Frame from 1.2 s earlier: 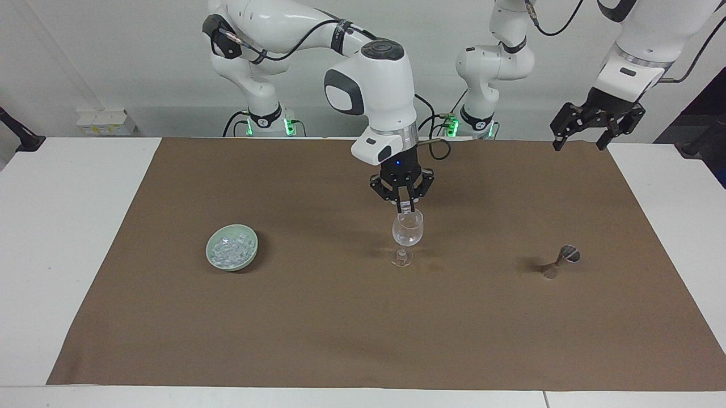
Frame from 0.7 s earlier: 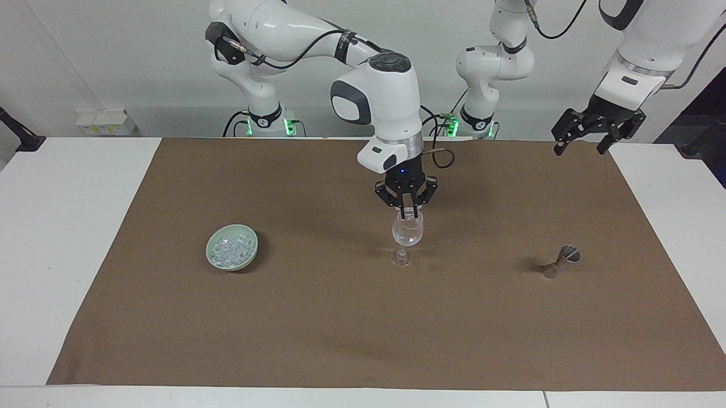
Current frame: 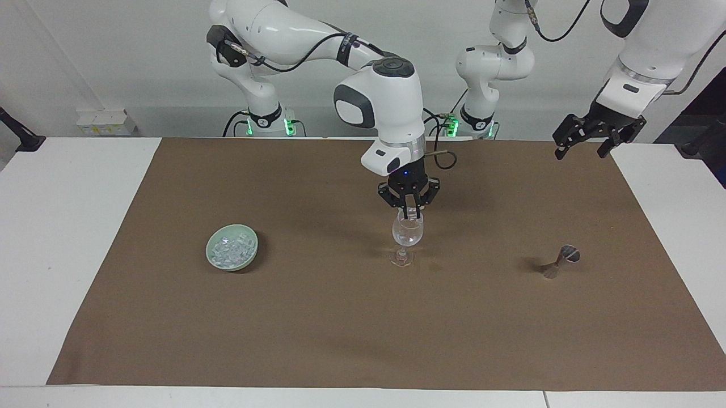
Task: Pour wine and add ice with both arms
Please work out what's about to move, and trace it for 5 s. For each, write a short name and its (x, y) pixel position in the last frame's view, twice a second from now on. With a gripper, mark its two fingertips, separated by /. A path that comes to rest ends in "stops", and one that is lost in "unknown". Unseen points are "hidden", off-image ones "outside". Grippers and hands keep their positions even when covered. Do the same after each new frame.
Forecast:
clear ice cube: (412, 213) (414, 212) (414, 212) (407, 237) stops
robot's right gripper: (407, 217)/(417, 217) (409, 216)/(419, 215) (409, 216)/(419, 216) (404, 216)/(424, 215) (394, 210)/(433, 207) (362, 199)/(403, 199) (299, 225)/(342, 231) (245, 215)/(291, 220) (180, 182)/(227, 189) (131, 157)/(177, 165) (110, 144)/(155, 149)

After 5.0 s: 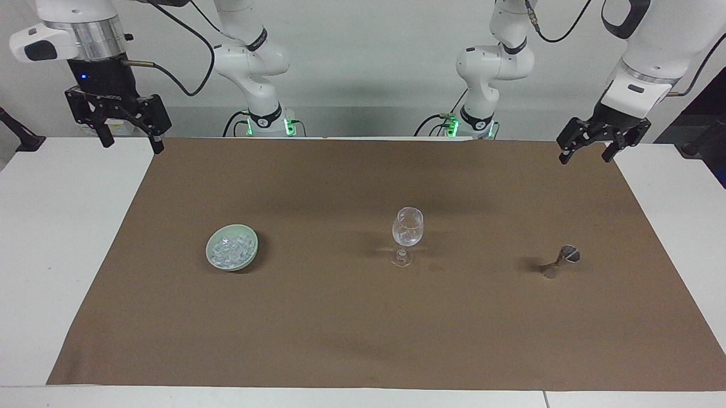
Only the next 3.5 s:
robot's right gripper: (109, 144)/(155, 149) (129, 141)/(171, 144) (153, 135)/(193, 135) (153, 138)/(192, 139) (141, 140)/(181, 140) stops

